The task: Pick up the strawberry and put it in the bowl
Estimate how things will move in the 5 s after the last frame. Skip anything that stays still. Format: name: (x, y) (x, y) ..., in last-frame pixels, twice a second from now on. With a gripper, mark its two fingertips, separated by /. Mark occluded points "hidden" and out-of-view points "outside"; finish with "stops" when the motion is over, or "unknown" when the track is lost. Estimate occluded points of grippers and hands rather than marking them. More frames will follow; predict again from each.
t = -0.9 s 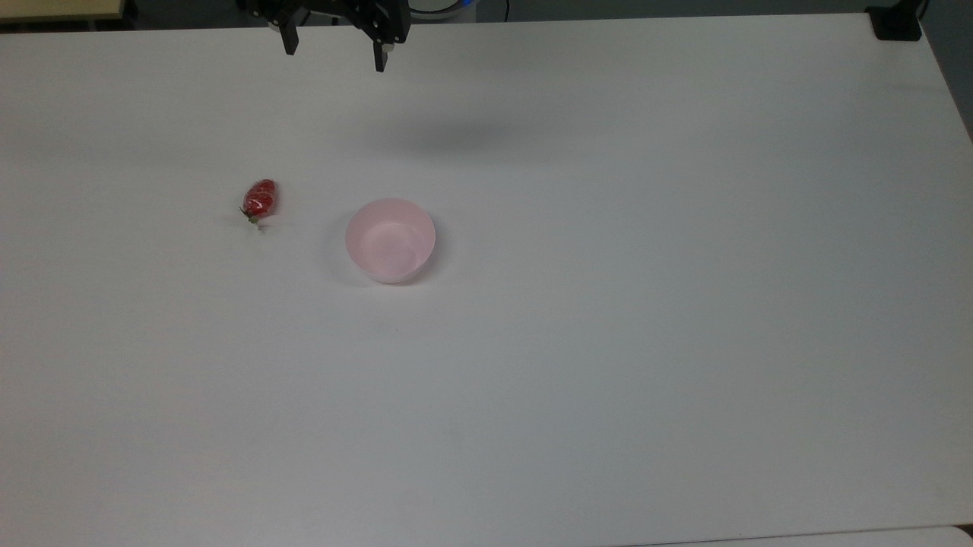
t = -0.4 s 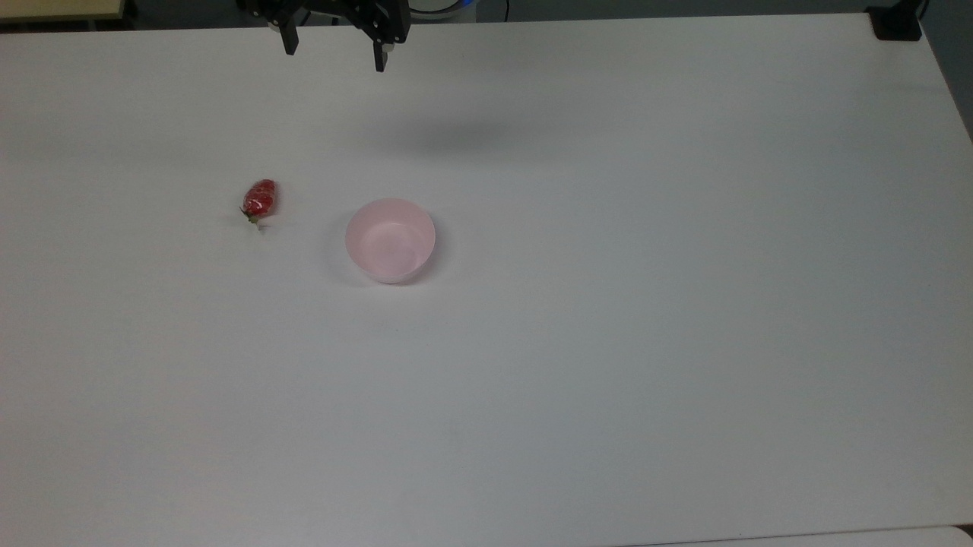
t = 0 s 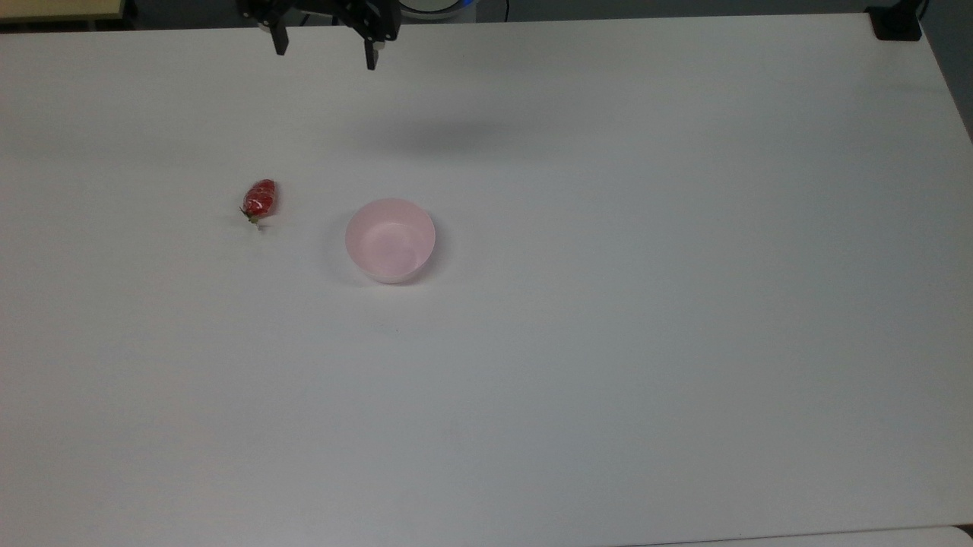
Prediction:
red strawberry: (260, 201) (260, 201) (260, 201) (260, 201) (261, 202) (271, 205) (306, 208) (379, 224) (400, 249) (387, 241) (379, 237)
gripper: (287, 54)/(368, 65) (179, 78)/(256, 86) (197, 183)/(261, 198) (216, 189)/(274, 210) (242, 202)/(283, 217) (263, 213)/(287, 221) (298, 213)/(325, 220) (371, 227)/(398, 233) (369, 236)/(414, 248) (347, 215)/(412, 234) (321, 117)/(393, 141)

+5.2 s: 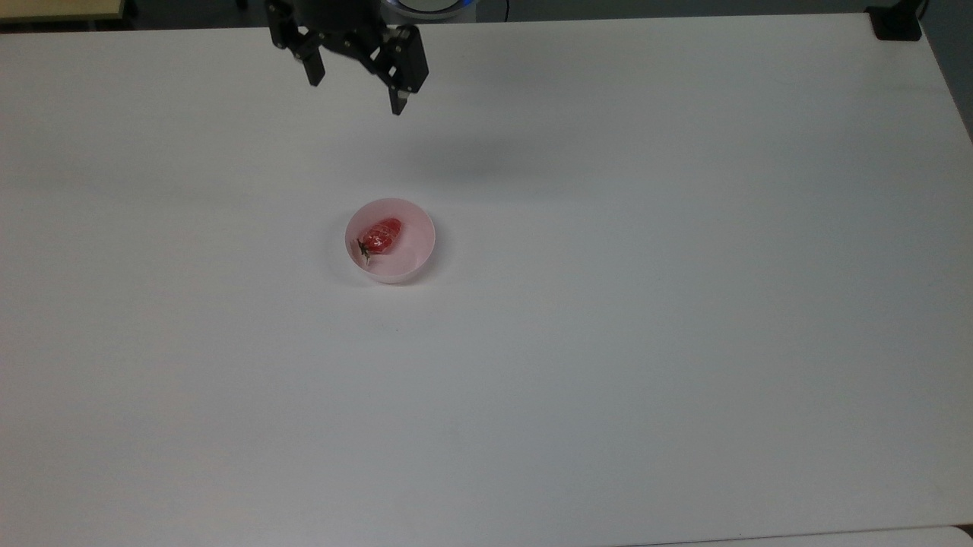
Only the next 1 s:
gripper: (322, 83)/(395, 107) (308, 49)/(389, 64) (297, 50)/(381, 59)

